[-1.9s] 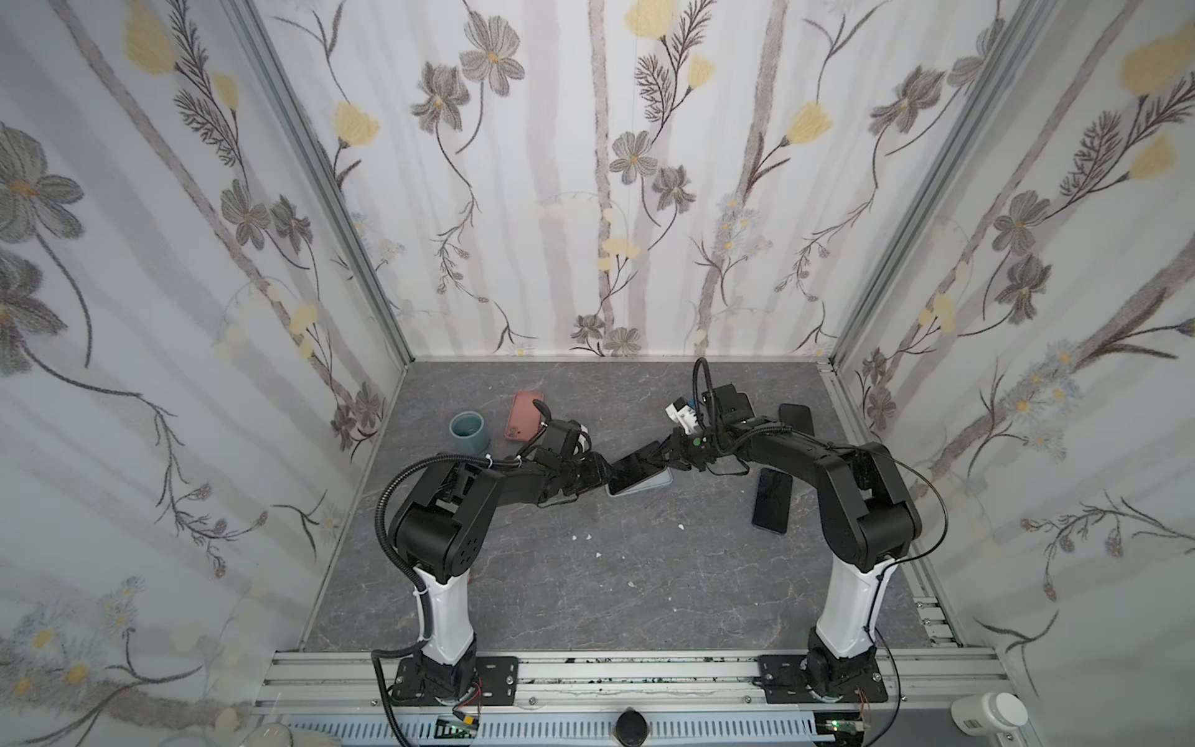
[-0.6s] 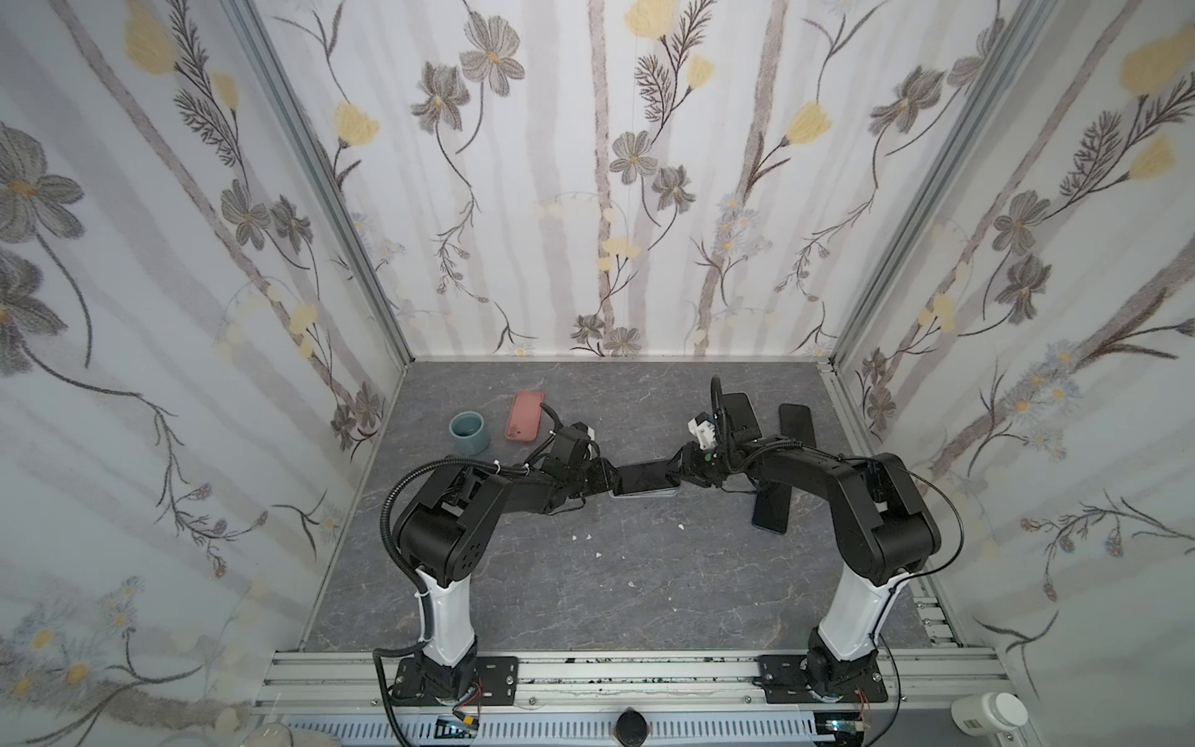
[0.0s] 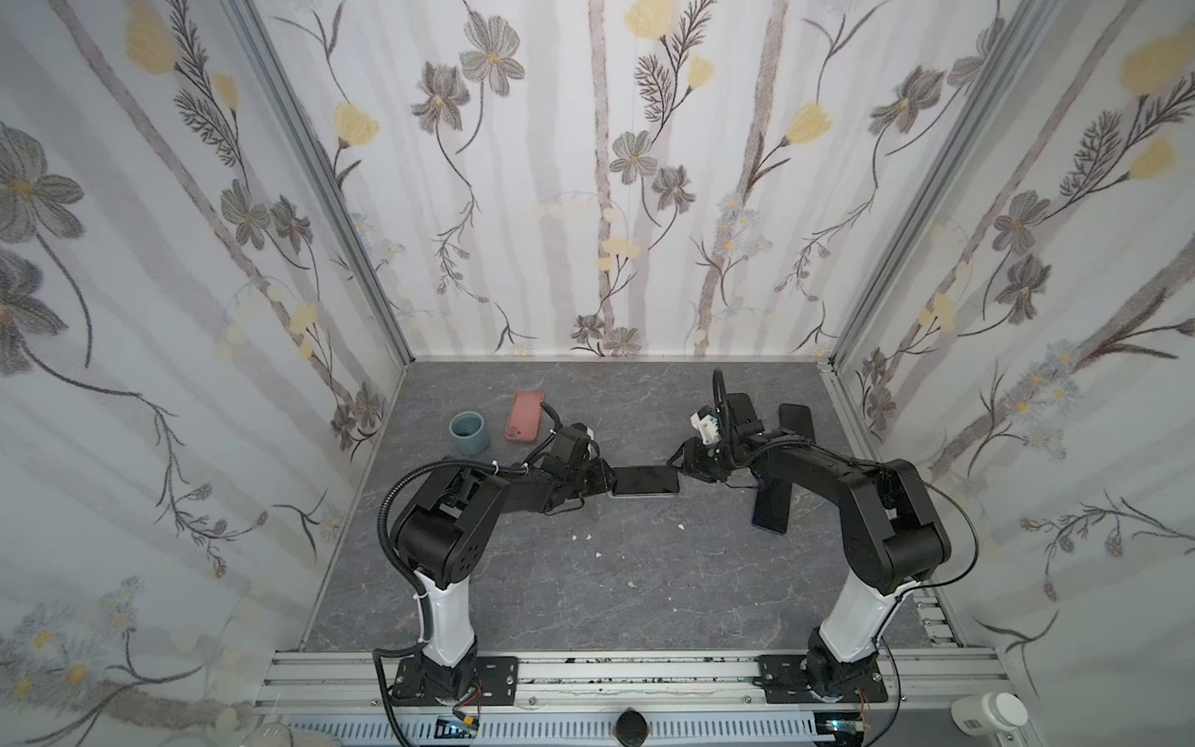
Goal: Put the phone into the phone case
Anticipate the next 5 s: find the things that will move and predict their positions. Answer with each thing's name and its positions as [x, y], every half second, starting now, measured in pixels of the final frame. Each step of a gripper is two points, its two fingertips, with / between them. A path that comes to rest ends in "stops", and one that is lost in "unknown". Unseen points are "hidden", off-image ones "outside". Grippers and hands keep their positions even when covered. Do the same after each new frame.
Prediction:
robot's right gripper: [668, 464]/[681, 469] [682, 476]/[693, 480] [673, 488]/[676, 489] [671, 486]/[677, 488] [676, 474]/[683, 476] [672, 488]/[676, 488] [673, 493]/[675, 493] [672, 487]/[676, 487] [675, 469]/[682, 469] [673, 473]/[678, 473] [672, 473]/[674, 474]

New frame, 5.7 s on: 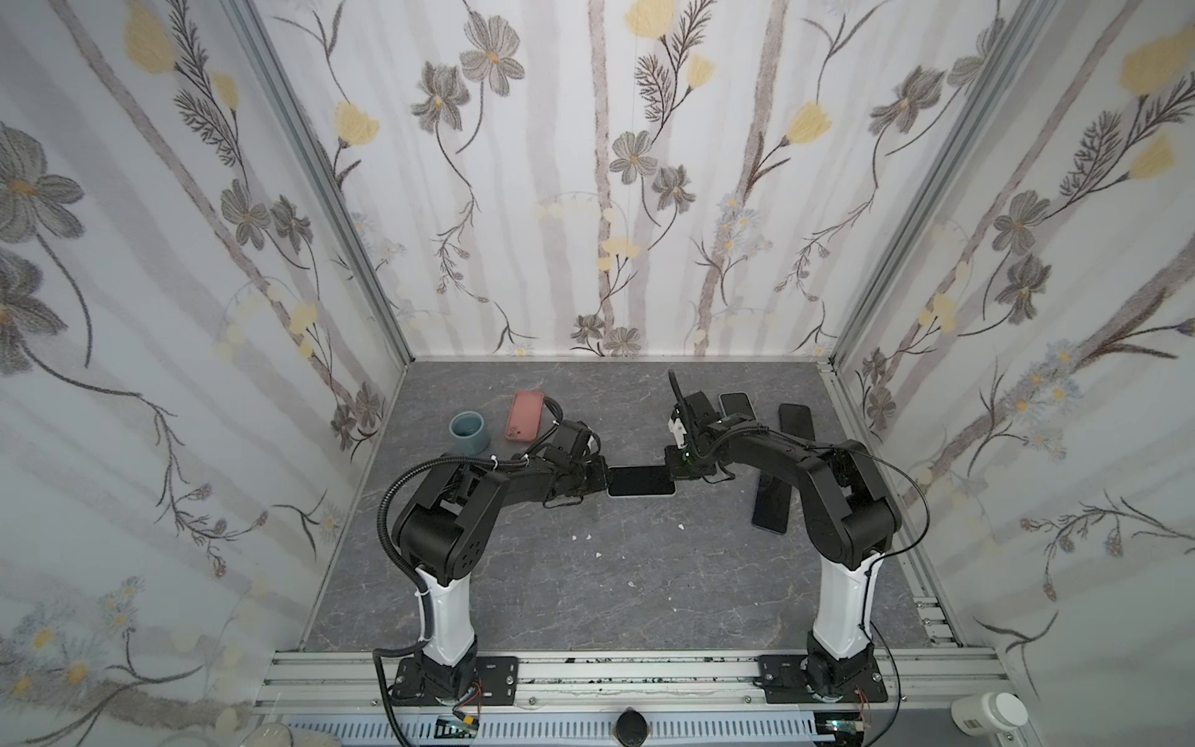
robot's left gripper: [603, 482]/[611, 480] [604, 481]/[612, 479] [603, 479]/[610, 477] [602, 480]/[610, 478] [603, 481]/[611, 479] [604, 482]/[612, 480] [606, 483]/[614, 481] [604, 473]/[612, 471] [584, 446]/[600, 443] [552, 451]/[587, 474] [563, 482]/[588, 523]
robot's right gripper: [673, 481]/[675, 481] [674, 480]/[675, 480] [669, 451]/[674, 451] [667, 463]/[670, 463] [670, 464]/[676, 464] [671, 468]/[673, 468] [672, 479]/[674, 479] [668, 469]/[672, 468] [644, 457]/[663, 440] [642, 496]/[649, 460] [641, 498]/[645, 461]

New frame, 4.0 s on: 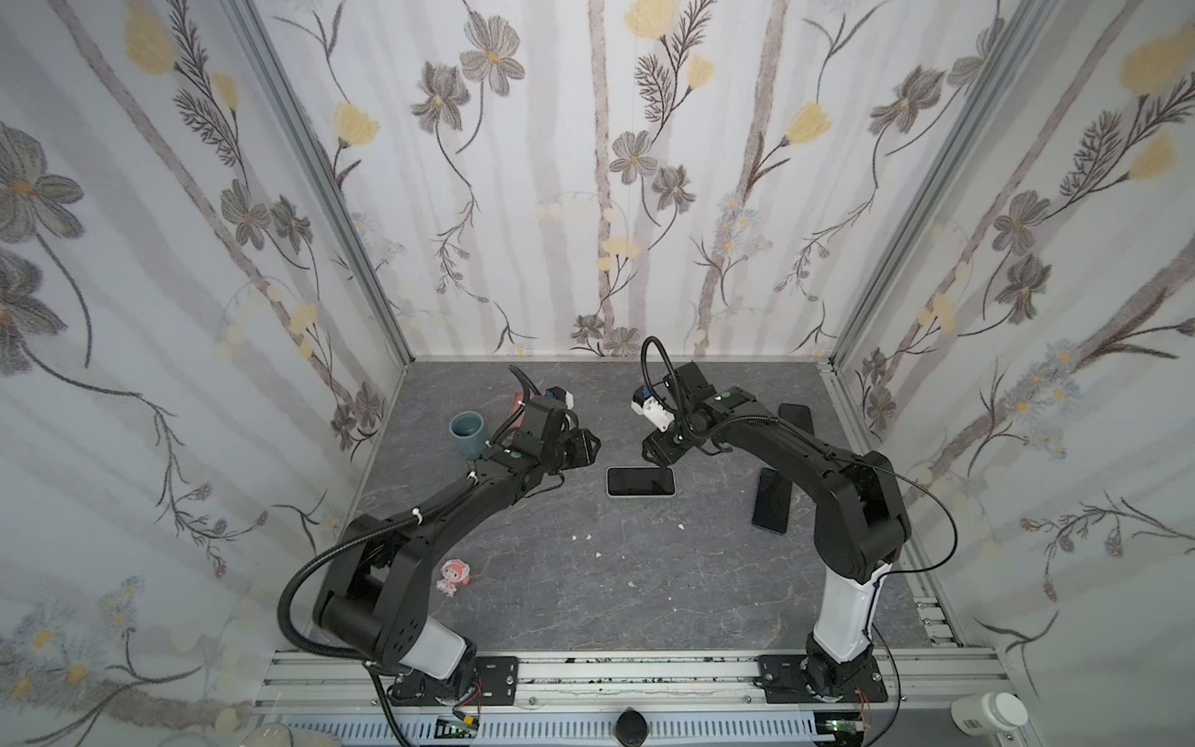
black phone: [640, 480] [640, 480] [640, 480] [640, 482] [640, 484] [660, 458] [679, 433] [695, 413] stops
light blue phone case: [640, 482] [640, 482] [640, 482] [640, 484] [640, 486] [660, 460] [679, 435] [695, 415] stops
robot's left gripper: [584, 446]/[600, 443] [552, 451]/[587, 475] [563, 482]/[588, 523] [566, 501]/[584, 544] [564, 505]/[581, 547] [559, 492]/[580, 533] [553, 474]/[581, 508] [541, 452]/[578, 476] [530, 419]/[571, 428] [524, 419]/[552, 409] [533, 403]/[557, 394]
robot's right gripper: [644, 457]/[663, 440] [642, 496]/[649, 460] [641, 498]/[645, 461] [641, 503]/[643, 468] [641, 500]/[644, 472] [657, 467]/[672, 447] [672, 424]/[698, 420] [683, 417]/[717, 419] [689, 378]/[732, 380] [685, 435]/[727, 430] [686, 446]/[727, 441]

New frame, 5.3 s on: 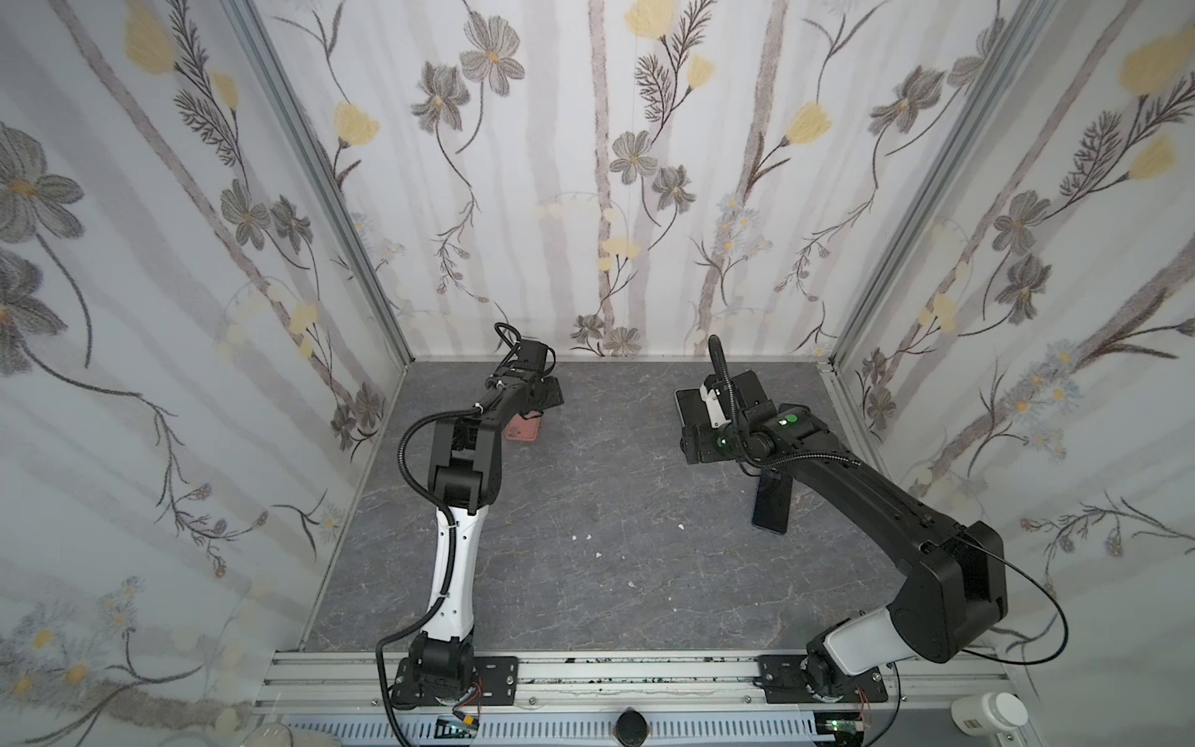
pink phone case: [525, 416] [534, 426] [570, 467] [597, 507] [604, 524] stops
robot's left gripper: [533, 404]/[558, 397] [551, 417]/[576, 414] [592, 459]/[618, 461] [623, 509]/[648, 518] [650, 536]/[670, 553] [674, 483]/[696, 506] [663, 481]/[686, 502] [660, 470]/[683, 490] [658, 460]/[683, 479] [659, 455]/[683, 473] [652, 450]/[677, 467]
robot's right gripper: [684, 445]/[724, 439] [676, 432]/[715, 426] [682, 435]/[722, 428] [689, 437]/[730, 431] [720, 448]/[768, 449] [765, 487]/[810, 504] [754, 512]/[796, 527] [760, 512]/[793, 522] stops

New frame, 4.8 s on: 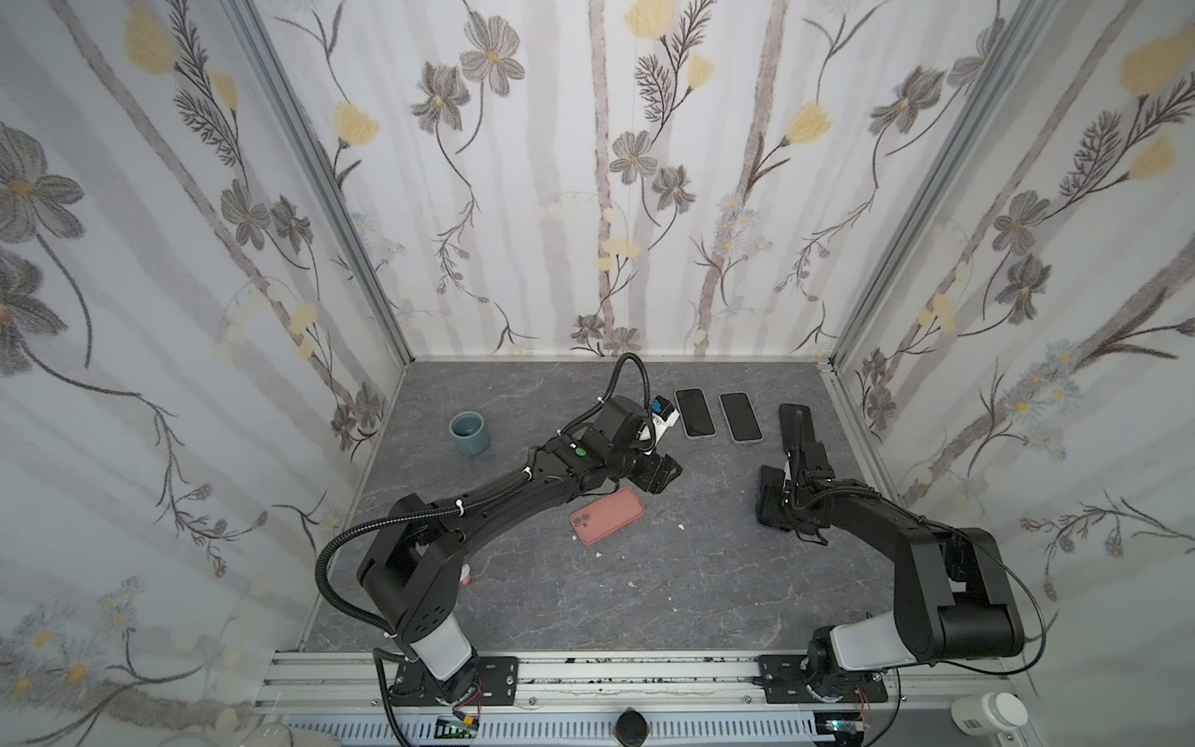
black phone with blue edge: [773, 497] [757, 469] [741, 441] [710, 435] [685, 430] [659, 409] [632, 389] [623, 384] [625, 390] [651, 379] [657, 423]
robot's left gripper: [656, 453]/[681, 471] [645, 423]/[671, 434] [649, 379]/[676, 383] [674, 396]/[694, 395] [687, 409]/[690, 409] [641, 376]/[644, 377] [591, 356]/[593, 358] [589, 363]/[589, 366] [587, 365]/[587, 369] [527, 353]/[549, 367] [532, 479]/[559, 468]
robot's right gripper: [758, 509]/[788, 519] [758, 492]/[789, 500] [733, 468]/[765, 465] [691, 462]/[721, 444] [684, 463]/[712, 443] [687, 423]/[733, 398] [682, 396]/[695, 367] [669, 405]/[666, 386] [663, 398]/[662, 395] [686, 387]/[686, 384] [671, 413]/[673, 413]

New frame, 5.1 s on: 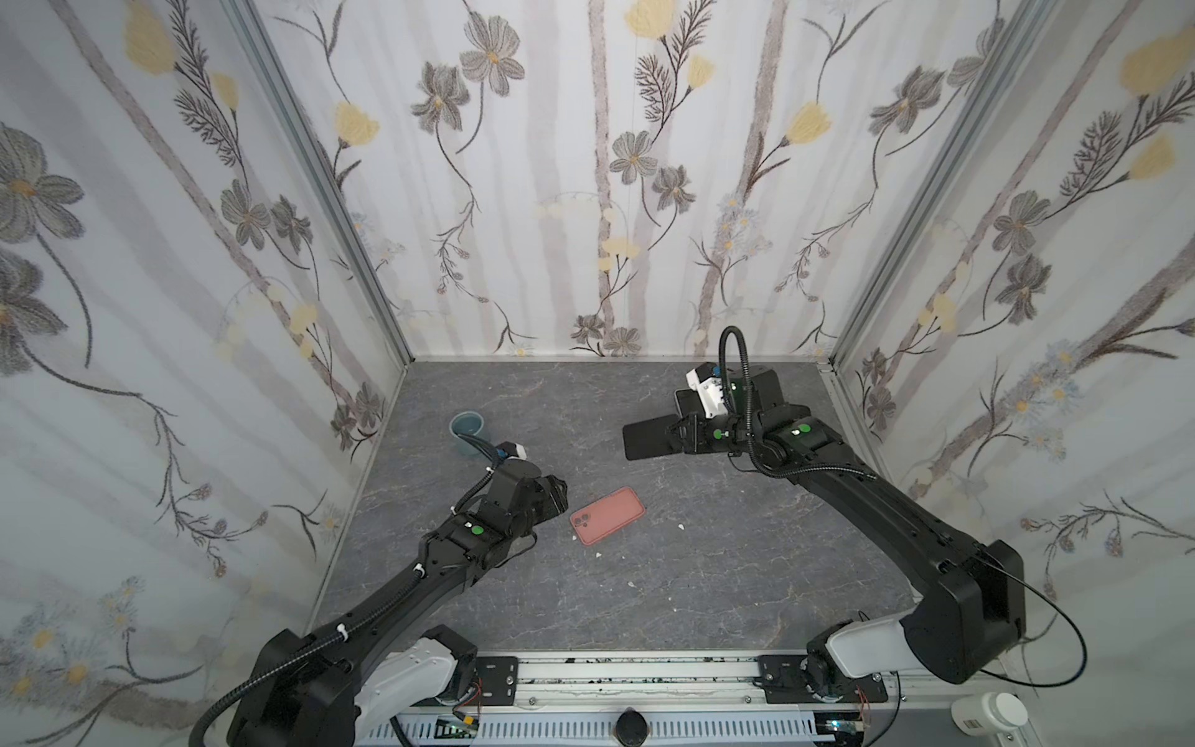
pink phone case: [607, 517] [607, 517] [620, 517] [634, 518] [647, 519] stops
black phone with blue edge: [657, 435] [639, 491] [648, 495] [649, 503] [650, 510] stops
robot's left gripper: [540, 497]/[565, 486] [565, 527]/[577, 521] [586, 527]/[590, 526] [609, 524]/[620, 521] [612, 525]/[624, 522] [613, 524]/[626, 520] [609, 523]/[622, 520] [606, 524]/[618, 522] [605, 526]/[617, 523] [614, 518]/[626, 515] [613, 528]/[623, 526]
robot's right gripper: [667, 431]/[669, 431] [647, 483]/[648, 483] [657, 488]/[659, 488] [673, 500]/[674, 501] [668, 505]/[669, 506] [667, 512]/[668, 513] [664, 518]/[665, 518] [671, 517]/[680, 521] [673, 508]/[689, 512] [688, 517]/[698, 520] [685, 527]/[687, 528]

